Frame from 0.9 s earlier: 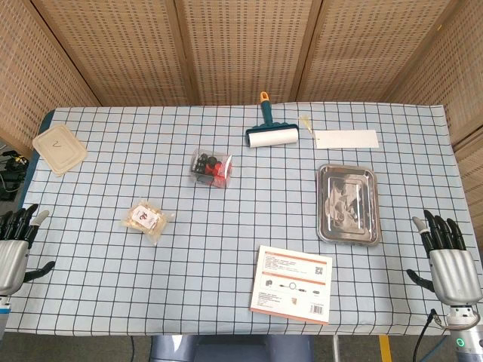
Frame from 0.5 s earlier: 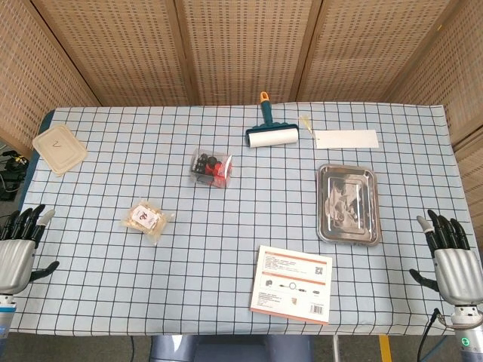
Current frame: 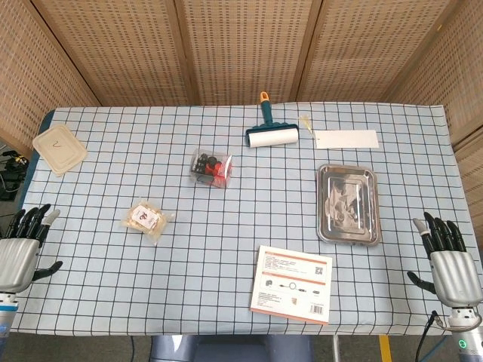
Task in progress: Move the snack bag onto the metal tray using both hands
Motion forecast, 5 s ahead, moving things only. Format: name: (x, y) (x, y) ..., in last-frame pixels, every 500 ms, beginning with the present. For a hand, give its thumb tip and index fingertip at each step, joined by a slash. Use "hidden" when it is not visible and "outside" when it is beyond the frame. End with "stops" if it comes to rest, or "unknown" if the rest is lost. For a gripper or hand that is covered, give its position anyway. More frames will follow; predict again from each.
clear snack bag: (147, 220) (147, 220) (147, 220) (153, 219) (200, 208) (227, 210) (235, 212) stops
left robot hand: (62, 262)/(59, 210) (83, 238)/(92, 187) (114, 234)/(129, 189) (135, 225)/(146, 196) (182, 212)/(194, 186) (213, 210)/(232, 170) (178, 211)/(196, 163) (96, 238)/(102, 186) (64, 250)/(61, 197) (58, 250)/(52, 196) (57, 250)/(52, 195)
right robot hand: (408, 272)/(414, 219) (422, 266)/(433, 213) (426, 263)/(441, 210) (427, 263)/(442, 210) (433, 260)/(452, 207) (446, 260)/(469, 207) (447, 261)/(468, 209) (425, 261)/(441, 207) (354, 242)/(354, 192) (275, 232)/(266, 189) (257, 232)/(251, 186)

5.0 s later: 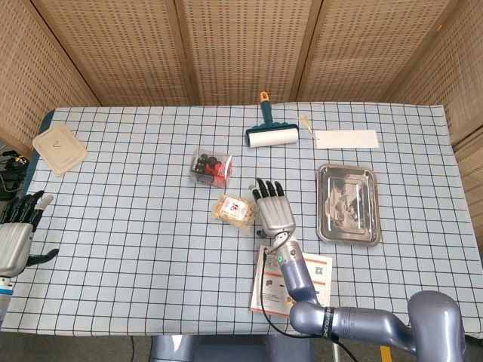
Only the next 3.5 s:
clear snack bag: (235, 212) (232, 212) (229, 213) (230, 211) (267, 186) (343, 174) (355, 186) (351, 196)
left robot hand: (57, 250)/(52, 195) (57, 250)/(51, 195) (56, 250)/(50, 195) (56, 249)/(49, 195) (56, 250)/(50, 195) (60, 252)/(55, 198) (62, 255)/(59, 200) (63, 256)/(60, 201)
right robot hand: (257, 232)/(251, 186) (249, 235)/(242, 189) (241, 235)/(235, 197) (240, 228)/(234, 194) (276, 206)/(273, 169) (347, 196)/(354, 159) (360, 205)/(368, 165) (358, 213)/(367, 171)

